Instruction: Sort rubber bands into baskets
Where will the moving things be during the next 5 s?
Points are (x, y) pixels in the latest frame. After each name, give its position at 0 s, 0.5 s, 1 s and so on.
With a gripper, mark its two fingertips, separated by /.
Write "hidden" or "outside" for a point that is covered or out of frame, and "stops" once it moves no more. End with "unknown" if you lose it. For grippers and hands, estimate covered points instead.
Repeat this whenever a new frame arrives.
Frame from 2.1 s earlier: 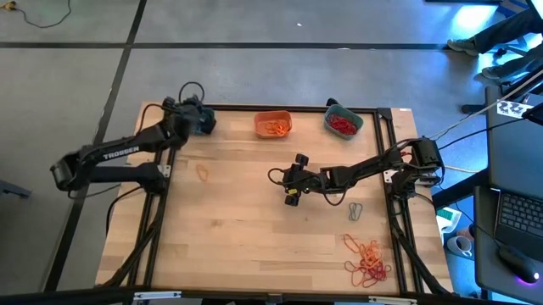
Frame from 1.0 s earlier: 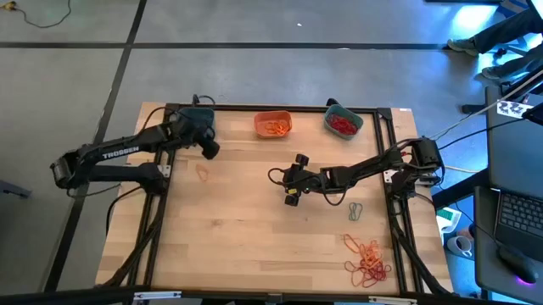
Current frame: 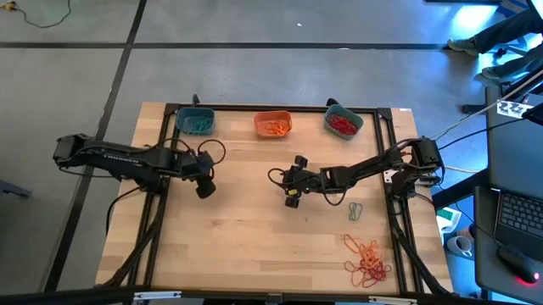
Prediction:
orange rubber band: hidden hidden hidden (244, 179) (256, 181) (260, 183) (262, 184) (262, 183) hidden hidden hidden
robot's left gripper: (208, 172)/(212, 179) (203, 180)/(207, 186) (219, 184)/(219, 185) (241, 182)/(241, 182) (255, 186)/(255, 186) (257, 187)/(257, 187) (258, 188)/(258, 188) (260, 184)/(260, 186) (250, 180)/(250, 188) stops
robot's right gripper: (278, 184)/(280, 175) (280, 191)/(282, 182) (280, 192)/(282, 182) (270, 189)/(272, 179) (263, 188)/(265, 178) (262, 187)/(264, 177) (257, 186)/(257, 182) (260, 182)/(260, 181) (266, 172)/(267, 172) (267, 138)/(267, 137) (275, 119)/(276, 117)

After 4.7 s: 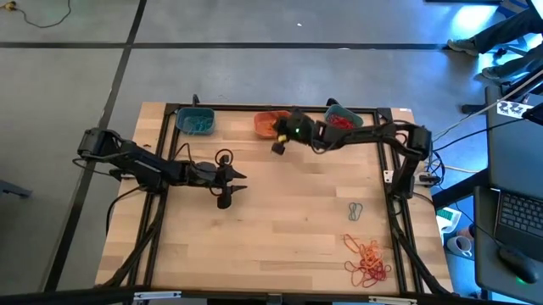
robot's right gripper: (271, 126)/(272, 126) (275, 123)/(278, 118) (277, 128)/(282, 121) (278, 128)/(282, 121) (296, 153)/(299, 144) (323, 185)/(327, 177) (346, 219)/(351, 213) (348, 240)/(352, 233) (348, 236)/(350, 231) (337, 234)/(337, 234) (314, 207)/(314, 207)

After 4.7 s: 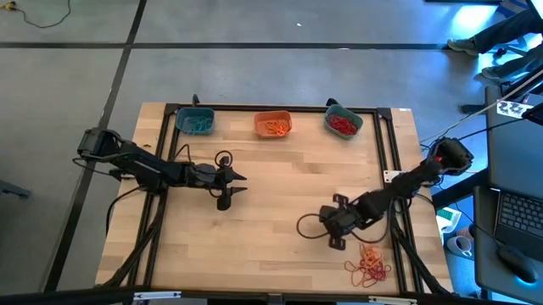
robot's right gripper: (326, 227)/(326, 227) (306, 192)/(306, 192) (294, 163)/(295, 163) (287, 125)/(287, 125) (283, 114)/(284, 114) (285, 127)/(290, 120) (286, 132)/(291, 125) (329, 203)/(331, 194) (362, 248)/(366, 240) (362, 249)/(365, 242) (357, 247)/(357, 247)

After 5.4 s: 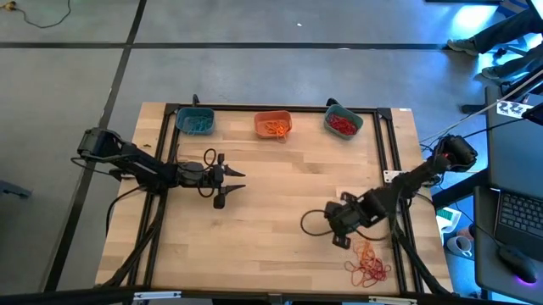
orange rubber band: (359, 236) hidden hidden hidden (274, 128) stops
robot's right gripper: (334, 227)/(334, 226) (311, 189)/(311, 189) (294, 156)/(294, 156) (288, 124)/(288, 123) (283, 118)/(285, 116) (291, 138)/(297, 128) (285, 145)/(290, 139) (283, 140)/(285, 137) (283, 134)/(284, 134) (279, 134)/(281, 130) (277, 135)/(281, 128)

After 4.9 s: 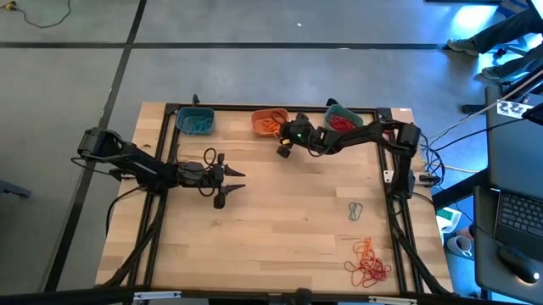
robot's right gripper: (277, 134)/(281, 127) (279, 131)/(280, 129) (281, 120)/(281, 120) (276, 112)/(277, 111) (279, 121)/(284, 114) (284, 136)/(288, 127) (308, 194)/(309, 185) (338, 230)/(341, 221) (362, 245)/(366, 237) (373, 260)/(375, 251) (362, 251)/(365, 242)

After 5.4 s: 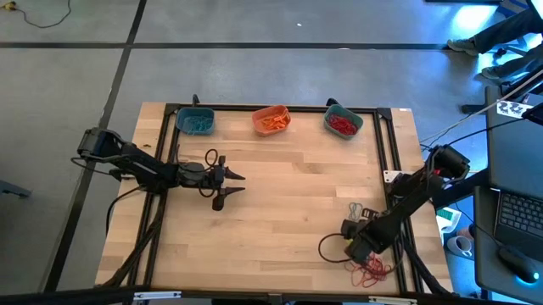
orange rubber band: hidden hidden hidden (355, 240) hidden hidden hidden hidden (271, 125) stops
robot's right gripper: (359, 244)/(361, 235) (358, 239)/(359, 237) (347, 235)/(347, 234) (327, 219)/(327, 219) (309, 195)/(309, 195) (294, 164)/(294, 163) (286, 127)/(286, 127) (287, 105)/(287, 104) (279, 113)/(282, 110) (281, 119)/(286, 113) (299, 162)/(302, 155)

